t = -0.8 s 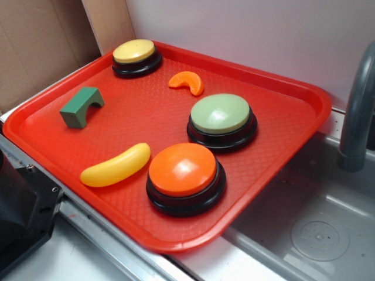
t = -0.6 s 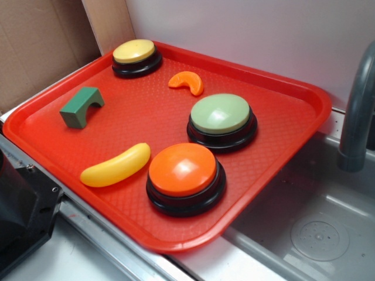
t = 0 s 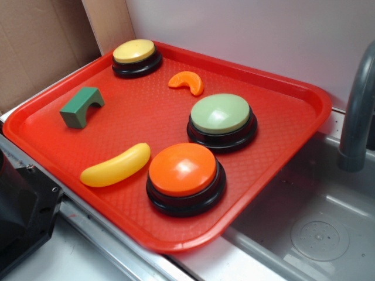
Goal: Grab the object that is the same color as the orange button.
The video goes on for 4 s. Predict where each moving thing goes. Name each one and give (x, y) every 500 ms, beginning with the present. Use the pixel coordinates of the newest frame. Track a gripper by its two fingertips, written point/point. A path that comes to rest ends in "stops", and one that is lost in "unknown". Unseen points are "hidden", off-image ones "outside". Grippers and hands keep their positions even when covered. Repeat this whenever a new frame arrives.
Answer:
orange toy fruit slice: (187, 82) (187, 82) (187, 82) (187, 82) (187, 82) (187, 83) (178, 86) (166, 80) (155, 50)
robot's right gripper: outside outside outside/(157, 20) (183, 33)/(167, 59) (187, 67)/(171, 89) (206, 84)/(191, 105) (198, 86)/(191, 102) (175, 78)/(176, 92) (155, 18)/(165, 32)

